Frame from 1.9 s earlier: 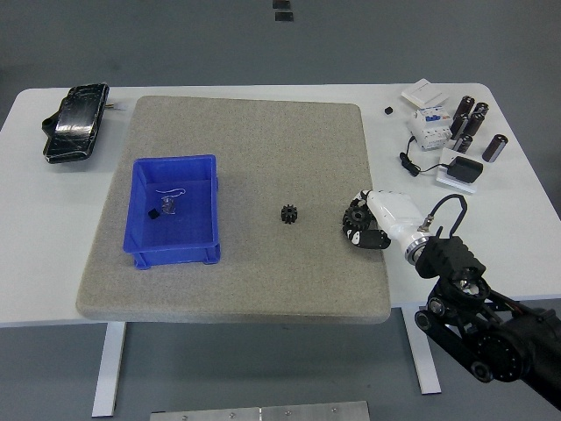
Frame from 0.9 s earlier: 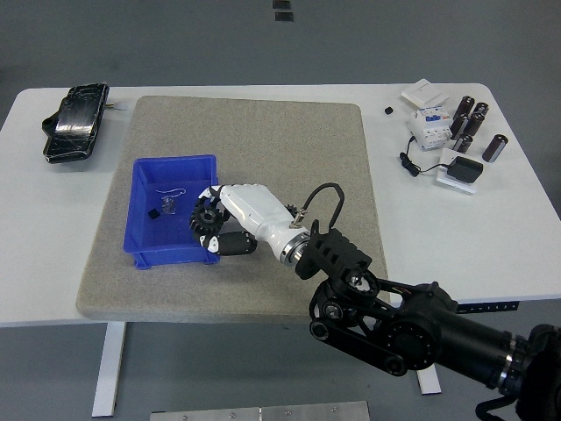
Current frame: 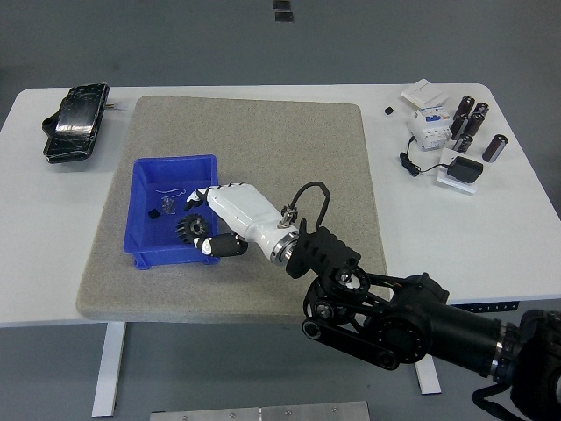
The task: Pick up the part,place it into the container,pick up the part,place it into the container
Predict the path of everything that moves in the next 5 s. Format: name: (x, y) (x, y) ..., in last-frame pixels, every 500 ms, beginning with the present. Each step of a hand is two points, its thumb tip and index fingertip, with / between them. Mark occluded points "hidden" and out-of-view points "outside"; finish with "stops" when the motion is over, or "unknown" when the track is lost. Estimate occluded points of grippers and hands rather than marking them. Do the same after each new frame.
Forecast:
large black gear: (192, 229) (141, 226) stops
blue plastic bin: (174, 210) (159, 215) stops
white and black robot hand: (192, 238)/(185, 208) (188, 232)/(187, 185) (238, 221)/(241, 180) (274, 224)/(279, 190) (281, 228)/(284, 201) (285, 225)/(284, 203) (279, 215)/(278, 195) (269, 209)/(273, 185) (271, 225)/(277, 189) (280, 229)/(284, 200) (285, 225)/(283, 203)

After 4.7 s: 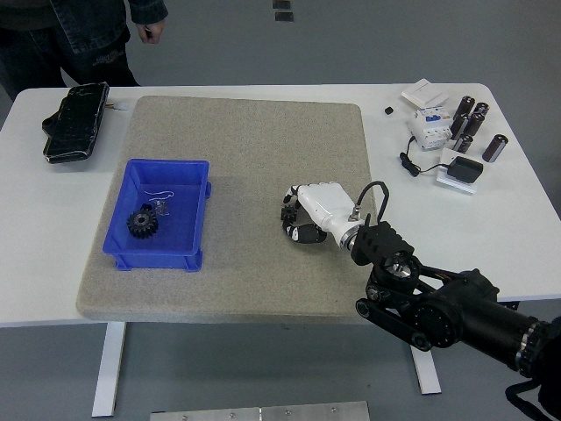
small black gear: (288, 214) (288, 214) (288, 217) (231, 220) (193, 229) (189, 237) (186, 237) (173, 245) (167, 248) stops
white and black robot hand: (284, 225)/(284, 202) (286, 225)/(283, 204) (285, 227)/(285, 205) (229, 232)/(226, 210) (192, 241)/(186, 219) (188, 249)/(181, 228) (188, 245)/(181, 224) (190, 233)/(183, 213) (231, 194)/(228, 175) (298, 151)/(300, 131) (338, 130)/(344, 109)

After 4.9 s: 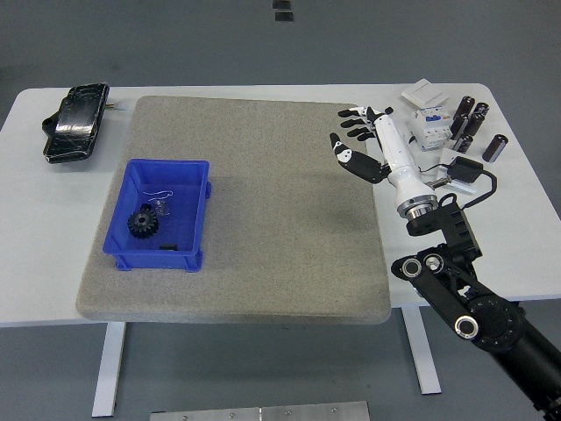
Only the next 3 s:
white and black robot hand: (332, 134)/(338, 113) (359, 114)/(367, 93) (401, 106)/(413, 84) (419, 103)/(433, 82) (416, 111)/(432, 89) (408, 122)/(423, 101) (429, 111)/(443, 91)

